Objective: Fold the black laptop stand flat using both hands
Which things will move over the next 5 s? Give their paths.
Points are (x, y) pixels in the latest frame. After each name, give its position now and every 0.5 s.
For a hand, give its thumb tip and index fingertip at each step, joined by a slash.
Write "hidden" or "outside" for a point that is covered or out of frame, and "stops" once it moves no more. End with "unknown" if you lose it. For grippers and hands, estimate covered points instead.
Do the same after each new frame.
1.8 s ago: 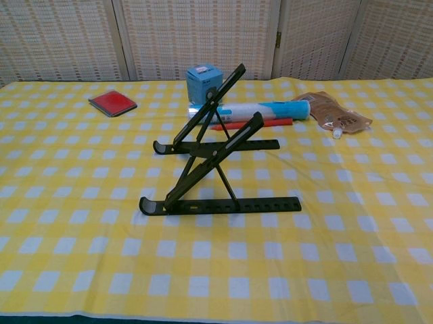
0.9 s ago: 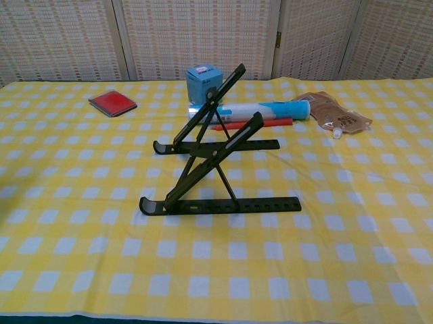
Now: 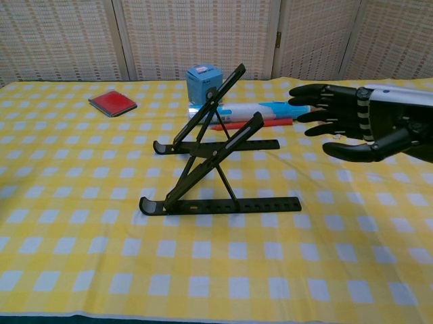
black laptop stand: (212, 159) (212, 159) (215, 173) (220, 189) (227, 207) (227, 207) (227, 207) (215, 206) (201, 205) (188, 204) (181, 201)
right robot hand: (323, 146)/(289, 92) (239, 122)/(239, 88) (244, 126)/(226, 101) (250, 132)/(218, 113) (278, 155)/(229, 120) (340, 148)/(283, 102) (308, 149)/(268, 106) (247, 146)/(219, 105) (197, 146)/(176, 104) (171, 152)/(152, 109) (175, 159)/(153, 114)

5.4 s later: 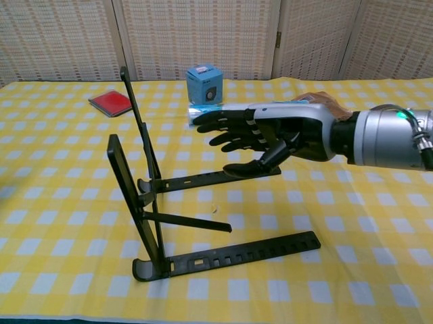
black laptop stand: (181, 201) (181, 201) (181, 201) (181, 201) (181, 202) (177, 203) (175, 204) (175, 204) (175, 204) (172, 206) (166, 210)
left robot hand: outside (0, 179)/(3, 119) outside outside (0, 189)/(3, 126) outside (0, 196)/(5, 128) (0, 206)/(24, 133) (22, 220)/(57, 144) (54, 234)/(93, 156) (80, 245)/(120, 168)
right robot hand: (223, 169)/(192, 122) (280, 227)/(219, 168) (261, 238)/(194, 184) (249, 257)/(183, 203) (221, 272)/(162, 218) (199, 280)/(146, 227) (200, 253)/(150, 201) (192, 191)/(158, 142) (173, 165)/(153, 122) (150, 160)/(137, 118) (133, 163)/(119, 121)

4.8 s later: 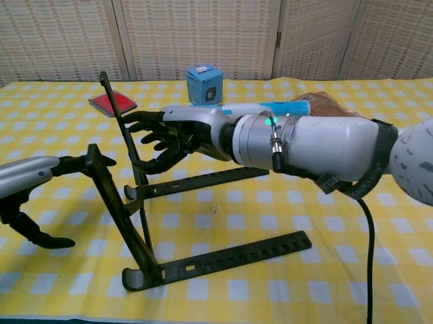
black laptop stand: (168, 209) (162, 213) (162, 213) (162, 213) (162, 213) (162, 213) (159, 212) (160, 203) (161, 198) (159, 201) (160, 206)
left robot hand: (75, 244)/(116, 163) (87, 246)/(124, 177) (69, 219)/(100, 146) (91, 195)/(120, 132) (102, 192)/(138, 139) (102, 193)/(139, 142) (100, 196)/(138, 145) (106, 200)/(135, 149) (97, 206)/(130, 151) (89, 215)/(125, 158) (89, 228)/(126, 172)
right robot hand: (133, 164)/(120, 121) (134, 162)/(117, 122) (207, 163)/(172, 113) (256, 225)/(190, 158) (208, 272)/(143, 194) (145, 280)/(111, 195) (128, 263)/(100, 181) (149, 240)/(123, 163) (187, 223)/(157, 152) (220, 211)/(184, 141) (239, 203)/(200, 134)

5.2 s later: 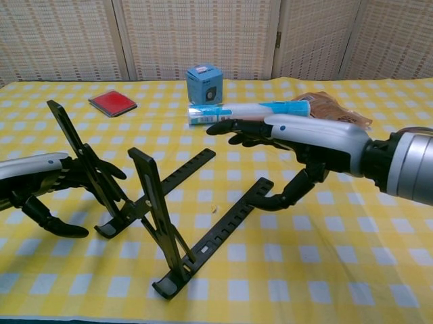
black laptop stand: (160, 207) (158, 209) (158, 209) (158, 209) (158, 209) (158, 209) (158, 209) (158, 209) (170, 201) (181, 206) (188, 212)
left robot hand: (89, 234)/(126, 178) (88, 236)/(121, 183) (83, 233)/(117, 170) (82, 235)/(116, 171) (81, 235)/(115, 172) (81, 236)/(114, 173) (80, 234)/(114, 171) (90, 217)/(120, 147) (122, 203)/(150, 138) (128, 190)/(155, 129) (122, 184)/(151, 125)
right robot hand: (246, 200)/(206, 132) (250, 209)/(209, 140) (240, 255)/(193, 183) (225, 294)/(172, 220) (227, 293)/(174, 222) (228, 303)/(175, 230) (224, 310)/(170, 234) (249, 224)/(198, 150) (278, 163)/(228, 84) (293, 144)/(240, 58) (300, 157)/(243, 69)

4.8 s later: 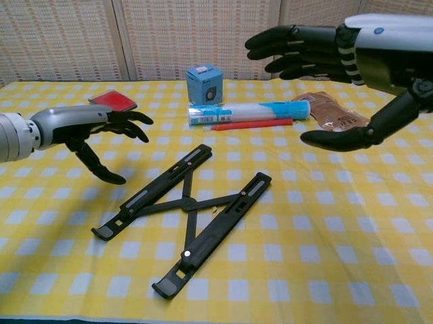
black laptop stand: (188, 212) (188, 212) (192, 214) (210, 226) (216, 230) (216, 230) (216, 230) (214, 230) (207, 227) (204, 229) (202, 234)
left robot hand: (126, 182)/(153, 122) (115, 189)/(146, 131) (132, 202)/(164, 140) (149, 228)/(185, 160) (151, 203)/(187, 138) (167, 195)/(200, 133) (172, 196)/(203, 133) (171, 196)/(201, 134) (171, 196)/(201, 136) (177, 200)/(207, 141) (173, 194)/(202, 133)
right robot hand: (300, 137)/(245, 45) (299, 197)/(239, 117) (303, 205)/(246, 129) (306, 201)/(250, 126) (308, 202)/(247, 134) (288, 221)/(233, 171) (280, 238)/(231, 198) (267, 248)/(219, 210) (259, 247)/(210, 210) (244, 243)/(196, 205) (236, 248)/(178, 208)

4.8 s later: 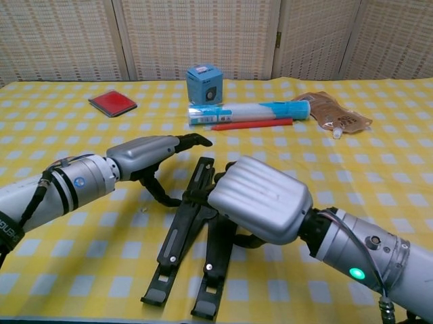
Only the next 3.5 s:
left robot hand: (182, 203)/(212, 144) (163, 185)/(190, 121) (147, 172)/(171, 106) (140, 172)/(162, 107) (137, 171)/(159, 106) (127, 165)/(148, 100) (75, 148)/(91, 77) (15, 132)/(26, 55)
right robot hand: (232, 239)/(184, 201) (240, 258)/(171, 216) (243, 267)/(163, 225) (237, 258)/(161, 226) (227, 252)/(165, 226) (224, 231)/(176, 202) (286, 182)/(231, 123) (373, 137)/(332, 60)

